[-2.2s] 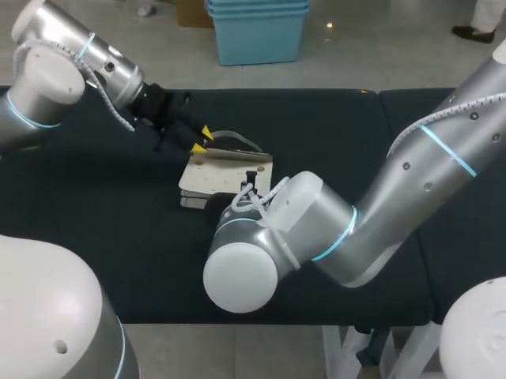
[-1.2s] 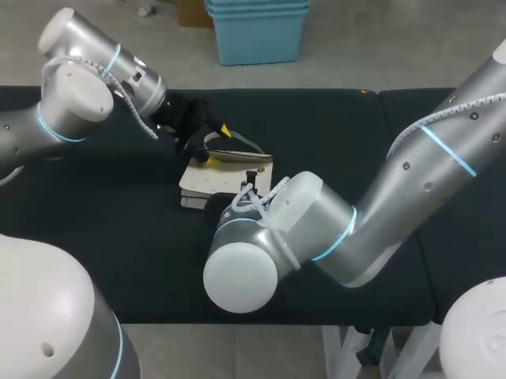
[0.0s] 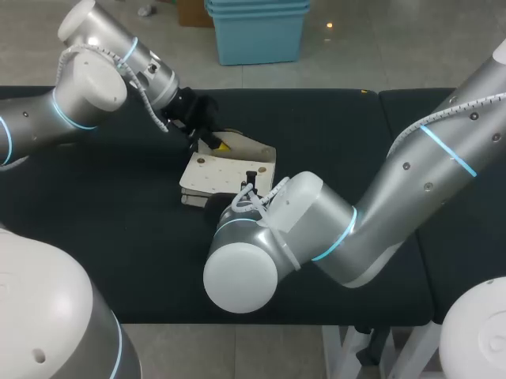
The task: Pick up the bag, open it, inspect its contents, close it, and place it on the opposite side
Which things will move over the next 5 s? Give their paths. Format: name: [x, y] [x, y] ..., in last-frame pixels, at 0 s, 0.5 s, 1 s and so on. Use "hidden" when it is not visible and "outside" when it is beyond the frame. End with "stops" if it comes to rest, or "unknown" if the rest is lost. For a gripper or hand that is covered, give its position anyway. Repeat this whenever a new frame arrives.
white handbag: [229, 174] [225, 171] [225, 165] [226, 161] [232, 153] [235, 146] [235, 145] [234, 148] [234, 149] [233, 152] [233, 154]
robot's left gripper: [227, 144] [226, 142] [223, 130] [223, 130] [229, 115] [224, 108] [229, 106] [226, 109] [225, 110] stops
robot's right gripper: [251, 194] [252, 192] [260, 175] [268, 157] [263, 140] [259, 126] [256, 128] [256, 126] [256, 136] [255, 147] [256, 151]

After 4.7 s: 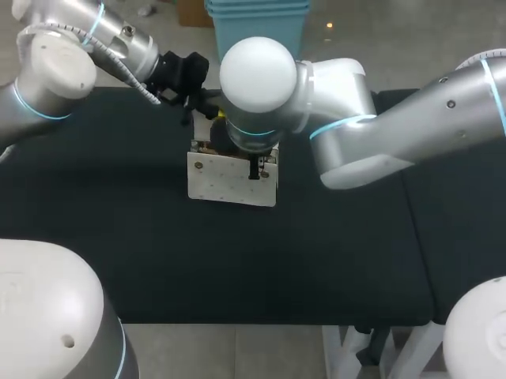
white handbag: [233, 154] [233, 154] [233, 155] [233, 155] [232, 156] [232, 156] [233, 155] [235, 156] [235, 161] [233, 167] [231, 170]
robot's left gripper: [224, 112] [225, 113] [223, 114] [222, 113] [222, 113] [221, 113] [221, 113] [224, 117] [229, 128] [230, 133] [226, 137]
robot's right gripper: [255, 151] [256, 152] [254, 158] [254, 161] [254, 160] [254, 159] [253, 146] [261, 134] [261, 148] [260, 160] [257, 179]

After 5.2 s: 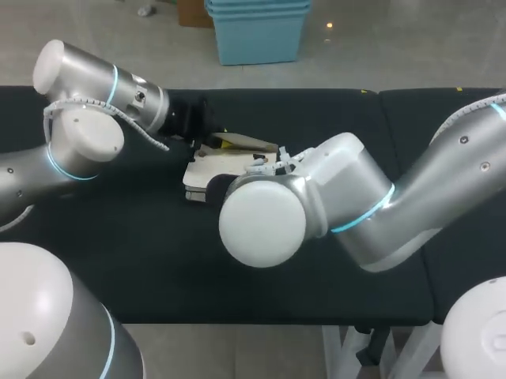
robot's left gripper: [228, 140] [230, 144] [230, 145] [229, 147] [228, 152] [230, 145] [226, 143] [223, 163] [220, 159] [221, 163] [220, 166]
robot's right gripper: [253, 189] [247, 200] [251, 194] stops

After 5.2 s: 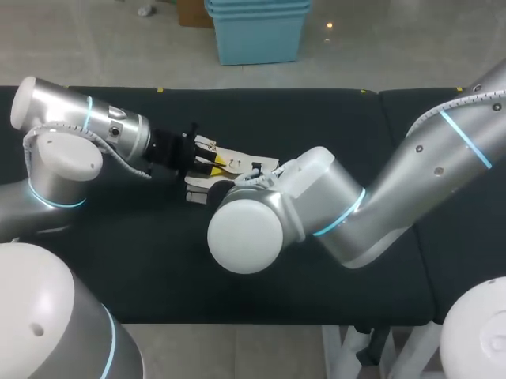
robot's left gripper: [220, 166] [217, 168] [220, 164] [210, 151] [202, 139] [203, 137] [204, 128] [200, 129] [194, 132] [186, 142] [181, 152]
robot's right gripper: [254, 192] [254, 193] [254, 192] [254, 190] [264, 163] [273, 155] [283, 132] [292, 131] [298, 134] [294, 143] [288, 154]

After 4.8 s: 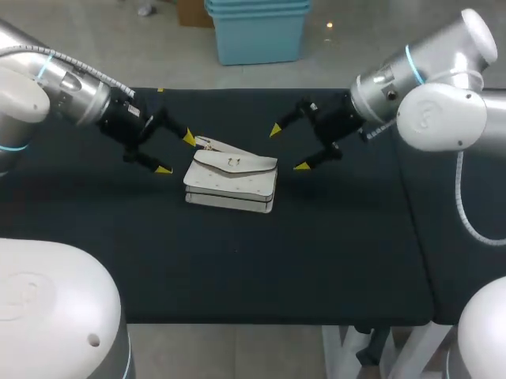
robot's left gripper: [178, 154] [184, 154] [185, 155] [193, 154] [196, 156] [198, 159] [198, 161] [199, 160] [199, 160] [194, 167] [192, 175]
robot's right gripper: [289, 150] [285, 161] [277, 160] [285, 161] [278, 172] [271, 176] [271, 173] [273, 173] [276, 172] [295, 164] [307, 164]

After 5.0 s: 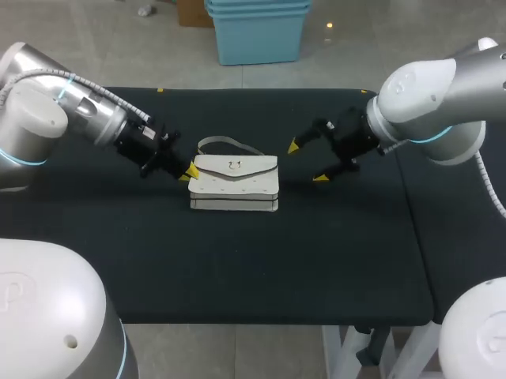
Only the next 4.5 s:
white handbag: [234, 178] [232, 178] [210, 169] [187, 160] [166, 152] [145, 144] [124, 130] [103, 124] [89, 118] [89, 118]
robot's left gripper: [192, 175] [191, 171] [186, 168] [147, 148] [112, 135] [106, 132] [85, 115] [62, 115] [49, 112] [43, 109]
robot's right gripper: [307, 164] [318, 158] [327, 151] [363, 131] [381, 121] [381, 121] [401, 114] [411, 111] stops

